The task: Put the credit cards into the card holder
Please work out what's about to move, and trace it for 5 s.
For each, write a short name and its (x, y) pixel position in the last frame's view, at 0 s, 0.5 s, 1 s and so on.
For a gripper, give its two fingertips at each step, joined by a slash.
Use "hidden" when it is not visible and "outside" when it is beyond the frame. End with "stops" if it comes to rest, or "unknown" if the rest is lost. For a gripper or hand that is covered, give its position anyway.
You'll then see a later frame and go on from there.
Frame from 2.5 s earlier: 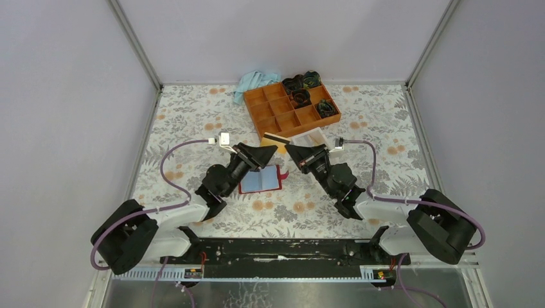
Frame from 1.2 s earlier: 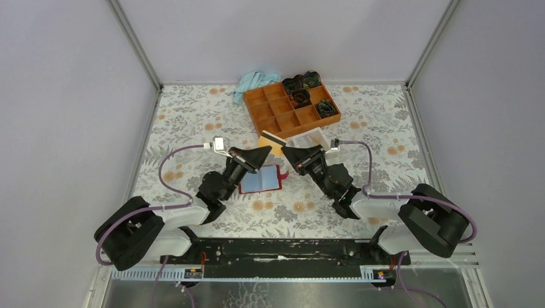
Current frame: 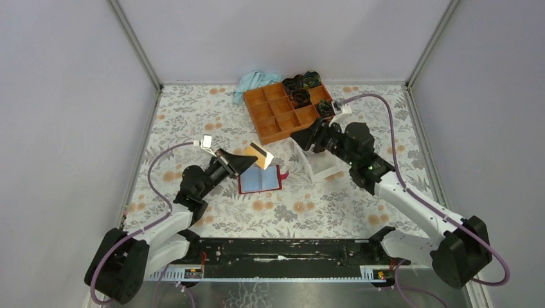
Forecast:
gold credit card with black stripe: (259, 155) (264, 160) (269, 162) (274, 162) (275, 161) (274, 161) (276, 162) (277, 163) (276, 163) (274, 165) (271, 173)
robot's left gripper: (257, 156)/(257, 156) (259, 162)/(259, 162) (266, 165)/(266, 165) (270, 160)/(270, 160) (272, 158)/(272, 158) (273, 159)/(273, 159) (274, 161)/(274, 161) (275, 161)/(275, 161) (268, 159)/(269, 157) (246, 158)/(248, 156) (239, 176)/(241, 174)
robot's right gripper: (292, 134)/(301, 133) (290, 137)/(298, 137) (287, 155)/(289, 156) (285, 161)/(286, 162) (283, 166)/(283, 166) (282, 166)/(283, 166) (283, 166)/(283, 166) (283, 166)/(283, 166) (284, 164)/(284, 164) (274, 170)/(274, 170) (273, 177)/(273, 177)

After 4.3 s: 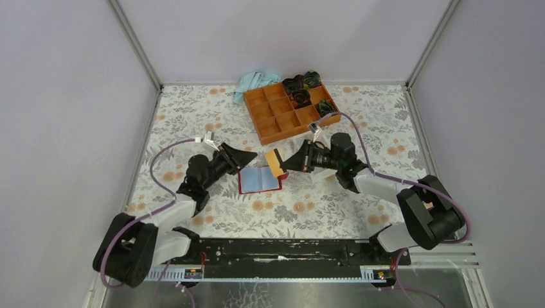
gold credit card with black stripe: (275, 163) (272, 170) (269, 175) (267, 176) (265, 176) (264, 176) (263, 177) (263, 178) (261, 179) stops
robot's left gripper: (253, 154)/(256, 152) (241, 174)/(243, 172) (239, 177)/(241, 175) (239, 178)/(241, 176) stops
robot's right gripper: (280, 165)/(280, 165) (273, 177)/(273, 177) (272, 177)/(272, 177) (268, 179)/(268, 179) (266, 178)/(266, 178) (266, 179)/(266, 179) (265, 180)/(265, 180) (265, 181)/(265, 181) (265, 182)/(265, 182) stops

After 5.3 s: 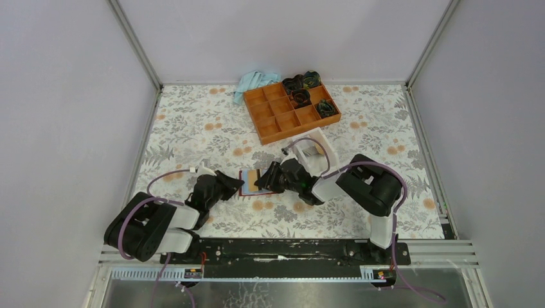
robot's right gripper: (255, 183)/(260, 184) (255, 183)/(261, 184) (253, 184)/(260, 184) (251, 186)/(260, 184) (250, 187)/(260, 184) (252, 190)/(262, 186) (257, 190)/(269, 184) (261, 178)/(271, 174) (284, 185)/(296, 182) (286, 187)/(298, 187) (284, 181)/(294, 184)

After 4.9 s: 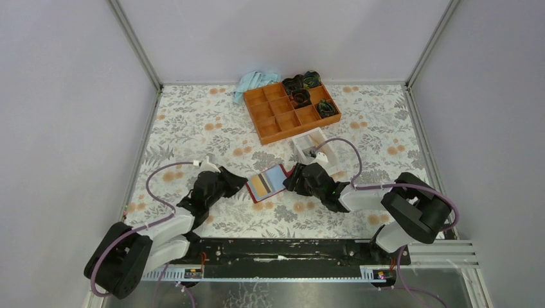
robot's left gripper: (245, 179)/(247, 178) (253, 182)/(255, 182) (254, 181)/(255, 181) (247, 183)/(249, 182) (241, 192)/(241, 192) (248, 191)/(252, 188) (251, 195)/(256, 192) (251, 197)/(257, 192) (245, 193)/(252, 189) stops
robot's right gripper: (284, 182)/(295, 184) (281, 178)/(290, 183) (279, 178)/(286, 182) (284, 181)/(284, 181) (286, 181)/(287, 181) (287, 182)/(287, 182) (285, 181)/(285, 181) (285, 181)/(285, 181) (283, 183)/(283, 183) stops

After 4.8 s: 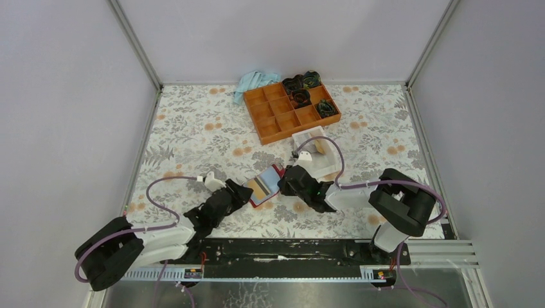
gold credit card with black stripe: (258, 189) (258, 194) (257, 198) (256, 188) (255, 177) (252, 170) (248, 159) (246, 154) (244, 158) (247, 165) hidden
red card holder with blue sleeves: (264, 186) (263, 189) (262, 192) (262, 183) (261, 173) (259, 165) (255, 155) (254, 150) (252, 155) (254, 162) (256, 171)
robot's left gripper: (245, 194)/(252, 189) (247, 191)/(254, 188) (256, 186)/(263, 183) (244, 189)/(250, 186) (246, 184)/(253, 179) (247, 178)/(253, 172) (246, 178)/(251, 172) (247, 180)/(254, 173) (244, 175)/(250, 169) (240, 173)/(245, 168) (241, 177)/(249, 171)
robot's right gripper: (279, 183)/(279, 183) (279, 184)/(280, 184) (278, 190)/(278, 190) (281, 184)/(281, 184) (274, 168)/(275, 168) (271, 159)/(271, 159) (271, 149)/(272, 149) (268, 144)/(268, 144) (268, 150)/(268, 150) (273, 158)/(273, 158) (273, 166)/(273, 166)

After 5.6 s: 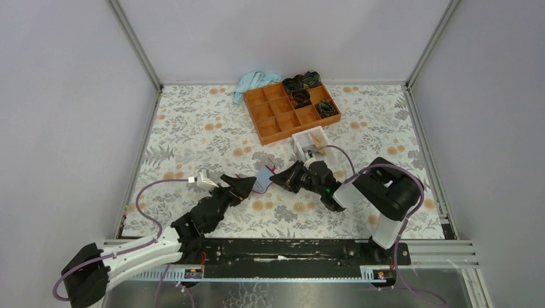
robot's left gripper: (244, 184)/(255, 178) (249, 185)/(260, 179) (252, 188)/(264, 183) (254, 189)/(266, 185) (254, 187)/(267, 183) (256, 189)/(269, 185) (264, 183)/(277, 180) (265, 185)/(278, 182) (265, 186)/(278, 182) (264, 188)/(276, 184) (266, 191)/(277, 186)
robot's right gripper: (270, 178)/(270, 178) (270, 182)/(270, 182) (270, 183)/(270, 184) (271, 186)/(271, 186) (275, 192)/(275, 193) (273, 193)/(273, 193) (270, 194)/(273, 195) (274, 194)/(278, 195) (284, 194)/(287, 194) (287, 191)/(287, 191) (282, 185)/(282, 185)

